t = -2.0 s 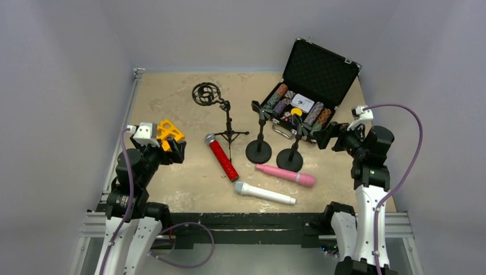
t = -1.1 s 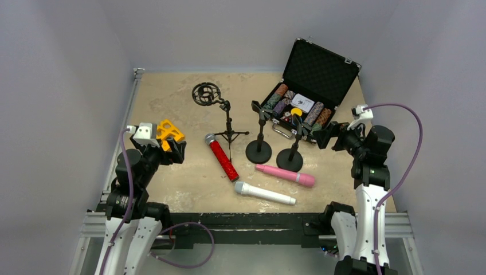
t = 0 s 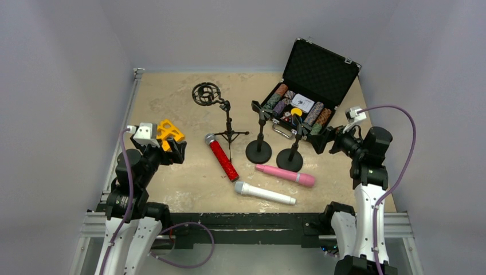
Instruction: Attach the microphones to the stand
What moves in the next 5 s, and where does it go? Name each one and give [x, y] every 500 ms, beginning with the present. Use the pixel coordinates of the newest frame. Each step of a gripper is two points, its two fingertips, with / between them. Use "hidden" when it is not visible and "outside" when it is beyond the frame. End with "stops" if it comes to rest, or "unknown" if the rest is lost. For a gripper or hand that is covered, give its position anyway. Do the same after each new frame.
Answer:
red glitter microphone: [222, 157] [222, 157] [222, 157] [222, 157] [222, 157] [222, 157] [222, 157] [221, 158] [214, 159] [201, 159] [182, 139]
pink microphone: [286, 175] [286, 175] [286, 175] [286, 176] [285, 181] [283, 185] stops
robot's left gripper: [162, 139]/[185, 141] [162, 139]/[185, 141] [162, 139]/[185, 141] [162, 139]/[185, 141] [165, 138]/[188, 142] [192, 157]/[206, 150] [208, 178]/[223, 168] [218, 171]/[232, 162] [218, 173]/[227, 168] [200, 172]/[209, 169] [180, 155]/[189, 155]
robot's right gripper: [309, 136]/[327, 130] [307, 141]/[324, 129] [309, 134]/[325, 124] [307, 145]/[321, 131] [305, 166]/[314, 145] [303, 172]/[310, 151] [301, 167]/[310, 148] [301, 167]/[310, 148] [301, 167]/[310, 148] [301, 169]/[310, 149] [309, 160]/[320, 139]

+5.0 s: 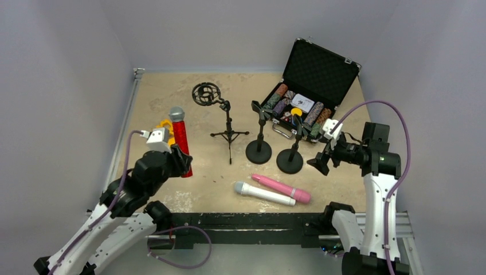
red glitter microphone: [181, 141] [209, 104] [268, 81] [286, 84] [289, 85] [287, 95] [287, 101] [287, 104] [283, 103] [254, 92] [203, 64]
robot's left gripper: [181, 157]/[191, 157] [208, 124]/[215, 131] [271, 99]/[275, 107] [286, 105]/[290, 112] [289, 106]/[292, 113] [259, 110]/[266, 130] [272, 85]/[281, 104] [291, 87]/[298, 100] [296, 91]/[299, 98] [254, 78]/[258, 86] [202, 46]/[212, 51]
robot's right gripper: [308, 161]/[319, 140] [311, 145]/[321, 118] [286, 116]/[286, 90] [279, 103]/[276, 90] [277, 102]/[275, 96] [278, 112]/[274, 105] [278, 119]/[275, 111] [278, 121]/[274, 113] [278, 121]/[274, 113] [283, 133]/[277, 111] [298, 134]/[302, 114]

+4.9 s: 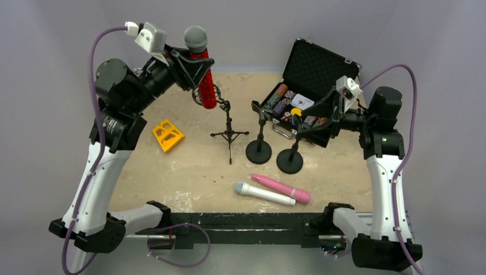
red glitter microphone: [203, 66] [203, 58] [199, 55] [198, 57] [199, 61] [198, 61] [197, 61] [196, 62] [195, 64] stops
robot's left gripper: [204, 52]/[214, 58] [198, 39]/[207, 42] [196, 41]/[205, 44] [195, 42]/[204, 45] [197, 48]/[206, 52] [197, 47]/[206, 51] [195, 47]/[204, 51] [193, 50]/[202, 54] [191, 50]/[201, 54] [191, 53]/[200, 56] [194, 55]/[204, 59]

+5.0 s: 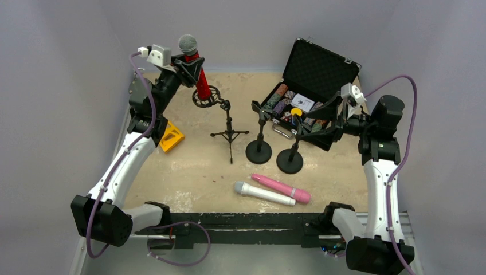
red glitter microphone: [196, 67] [197, 67] [194, 67] [194, 68] [190, 70] [188, 71] [188, 71] [190, 72] [192, 72] [198, 82] [204, 92]
robot's left gripper: [193, 55]/[203, 58] [196, 55]/[205, 58] [192, 53]/[202, 56] [191, 54]/[201, 56] [185, 57]/[195, 59] [184, 59]/[193, 60] [183, 59]/[193, 60] [184, 59]/[194, 60] [189, 63]/[198, 64] [199, 76]/[207, 77] [202, 87]/[210, 88]
robot's right gripper: [302, 135]/[305, 114] [303, 128]/[307, 104] [293, 131]/[295, 105] [289, 132]/[291, 106] [267, 127]/[265, 99] [220, 125]/[216, 101] [214, 113]/[209, 99] [211, 106]/[210, 103] stops

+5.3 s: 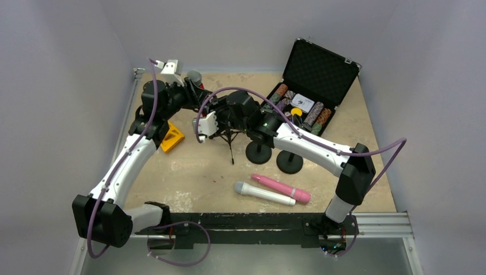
red glitter microphone: [204, 96] [203, 99] [203, 99] [203, 99] [203, 98] [203, 93] [188, 80] [165, 62] [155, 57] [153, 59] [152, 62]
black tripod stand with ring mount: [219, 120] [220, 121] [220, 121] [220, 121] [220, 121] [220, 118] [207, 106] [188, 89] [176, 83] [172, 85] [172, 87]
robot's left gripper: [200, 91]/[208, 92] [192, 98]/[207, 99] [176, 105]/[197, 107] [204, 126]/[219, 137] [216, 117]/[232, 127] [221, 106]/[235, 113] [230, 111]/[231, 112] [197, 80]/[198, 80] [183, 77]/[184, 77] [180, 76]/[181, 76] [175, 79]/[182, 81]
robot's right gripper: [215, 113]/[212, 100] [215, 118]/[212, 96] [229, 134]/[222, 109] [287, 140]/[290, 111] [303, 137]/[312, 117] [308, 137]/[316, 118] stops

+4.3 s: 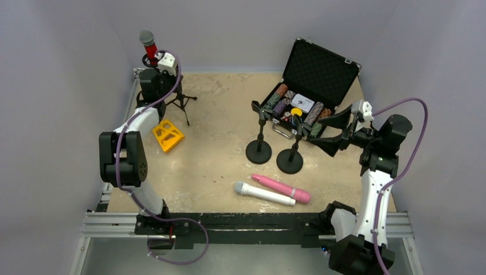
robot's left gripper: [180, 75]/[181, 75] [177, 79]/[181, 81] [169, 77]/[184, 81] [160, 84]/[180, 88] [161, 100]/[182, 101] [179, 121]/[196, 124] [203, 149]/[216, 150] [199, 150]/[213, 154] [197, 152]/[213, 155] [193, 151]/[210, 154] [188, 150]/[206, 154]
robot's right gripper: [311, 138]/[318, 120] [311, 138]/[318, 120] [311, 139]/[318, 120] [311, 140]/[318, 120] [311, 141]/[319, 121] [312, 142]/[322, 121] [306, 156]/[315, 138] [307, 165]/[316, 144] [298, 189]/[296, 168] [285, 199]/[278, 182] [271, 196]/[267, 182]

